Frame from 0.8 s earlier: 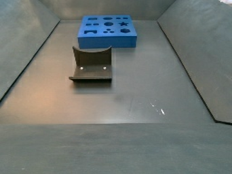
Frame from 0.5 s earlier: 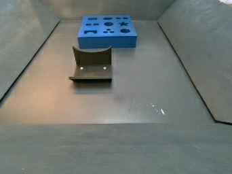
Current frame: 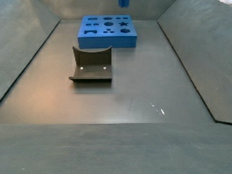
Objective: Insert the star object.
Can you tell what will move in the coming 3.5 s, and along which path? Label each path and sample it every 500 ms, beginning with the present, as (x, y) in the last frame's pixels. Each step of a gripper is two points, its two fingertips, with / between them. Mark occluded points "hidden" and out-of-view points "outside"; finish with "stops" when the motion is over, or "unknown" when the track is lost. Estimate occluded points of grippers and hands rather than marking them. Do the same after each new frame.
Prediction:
blue star peg: (124, 1) (125, 6) (125, 11) (124, 12) (123, 11) (121, 10) (123, 11) (124, 13)
robot gripper: outside outside (121, 10)/(131, 10) (120, 10)/(130, 10) (118, 9)/(128, 9) (117, 8)/(126, 9) (118, 10)/(128, 10) (120, 11)/(129, 11)

